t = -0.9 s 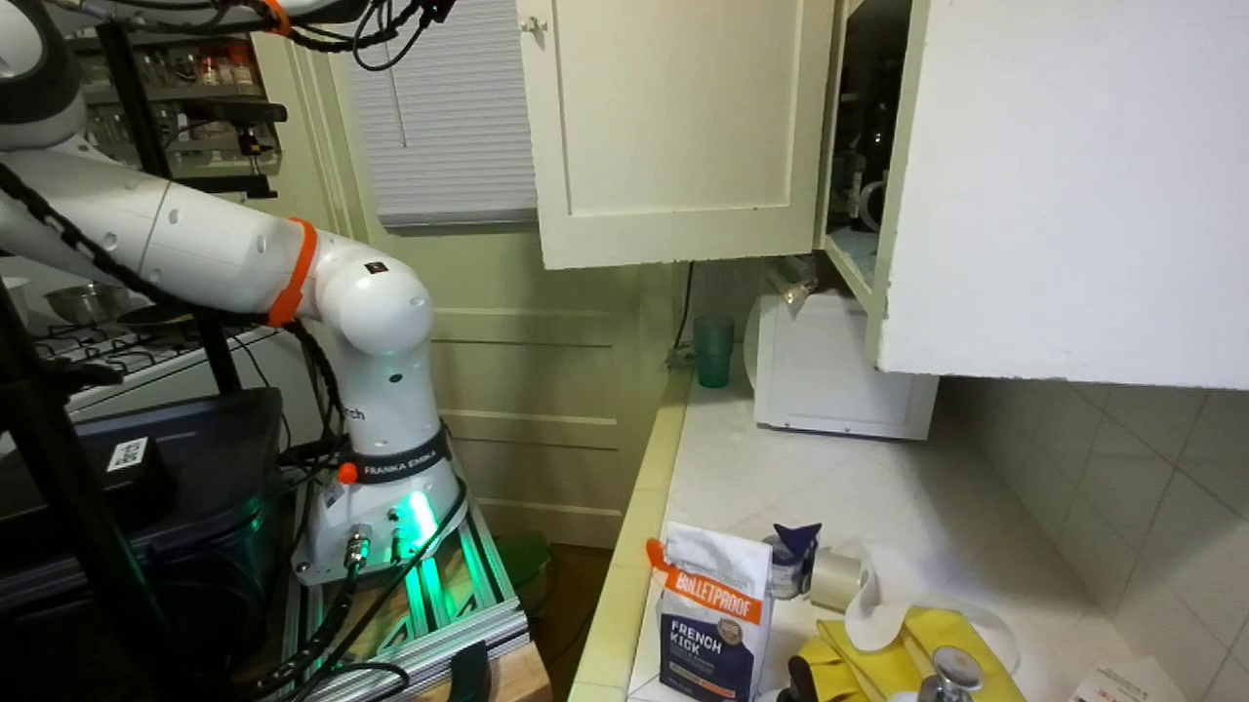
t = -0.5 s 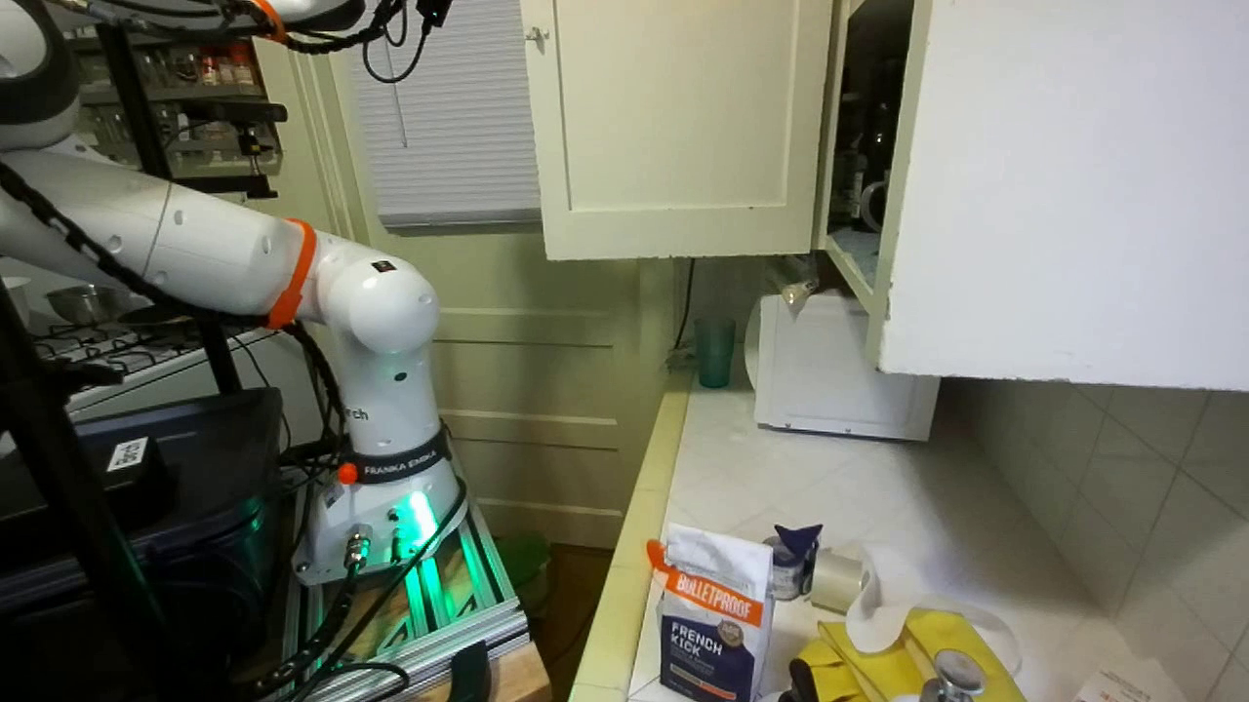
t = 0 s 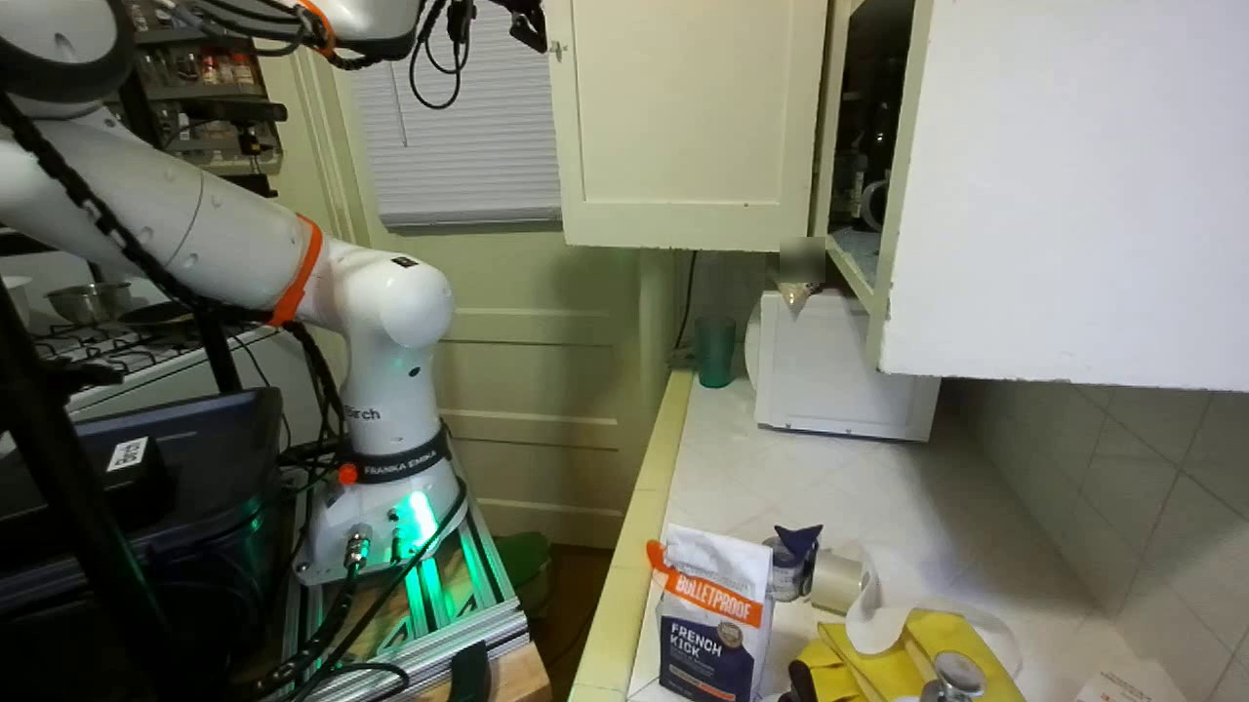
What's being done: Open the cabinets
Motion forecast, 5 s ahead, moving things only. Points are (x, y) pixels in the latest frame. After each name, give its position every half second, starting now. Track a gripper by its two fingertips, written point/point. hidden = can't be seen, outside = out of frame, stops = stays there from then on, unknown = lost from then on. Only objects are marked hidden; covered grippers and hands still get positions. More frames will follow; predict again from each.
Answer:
gripper: (584, 35)/(590, 0) (594, 96)/(601, 48) (589, 135)/(593, 94) (587, 137)/(591, 97) (588, 139)/(591, 99) (551, 123)/(552, 82) (500, 124)/(495, 88) (479, 119)/(470, 96) (498, 100)/(480, 92) (518, 72)/(492, 70) (535, 48)/(502, 61)

